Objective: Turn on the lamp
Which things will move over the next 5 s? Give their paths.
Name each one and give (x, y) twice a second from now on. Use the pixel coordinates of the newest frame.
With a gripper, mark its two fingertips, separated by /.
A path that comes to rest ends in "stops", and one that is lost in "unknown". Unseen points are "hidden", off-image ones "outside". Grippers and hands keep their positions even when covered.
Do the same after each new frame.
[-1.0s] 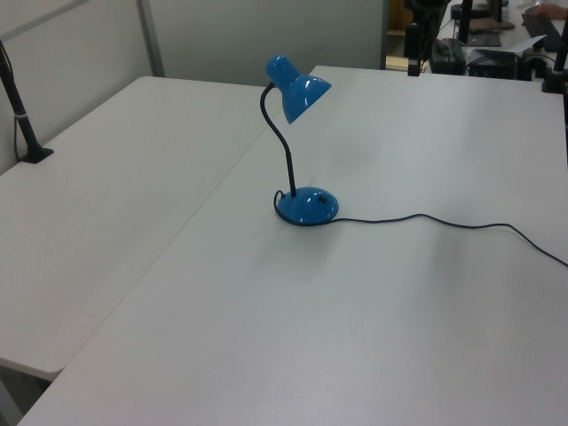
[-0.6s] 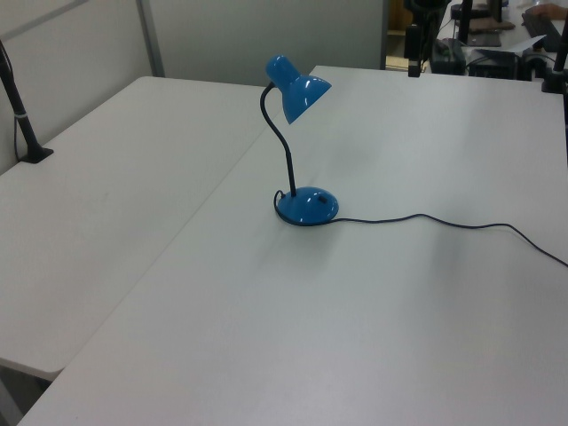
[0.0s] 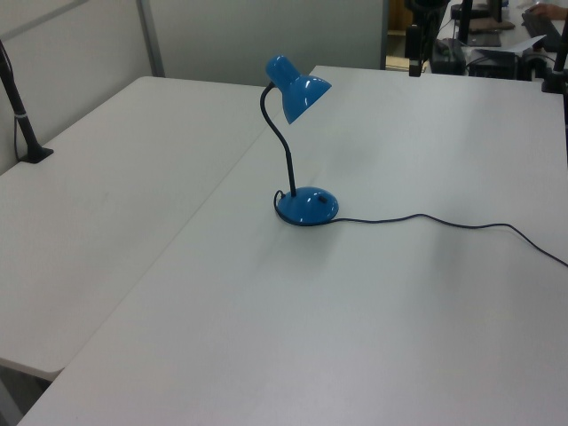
gripper: (426, 59)/(416, 76) (421, 72)/(420, 74) (408, 83)/(407, 83) (377, 124)/(377, 125) (347, 164)/(346, 165) (332, 182)/(331, 183) (326, 190)/(326, 191) (324, 194)/(323, 194) stops

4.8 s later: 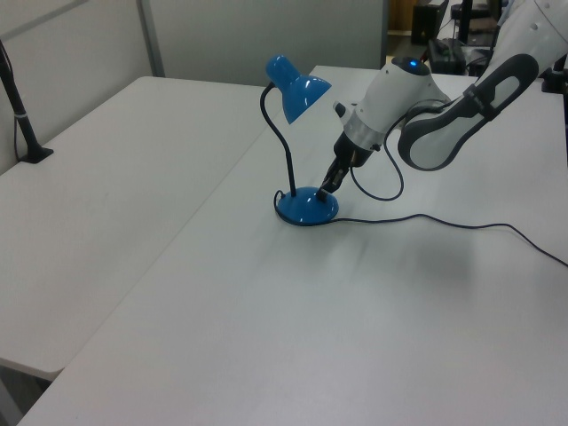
gripper: (321, 195)/(320, 196) (320, 193)/(320, 194) (320, 193)/(320, 194) (319, 192)/(319, 193) (319, 192)/(318, 193) (316, 192)/(316, 193) (332, 186)/(332, 187) (374, 159)/(373, 160) (411, 117)/(410, 119) (425, 91)/(420, 100) (428, 79)/(417, 99)

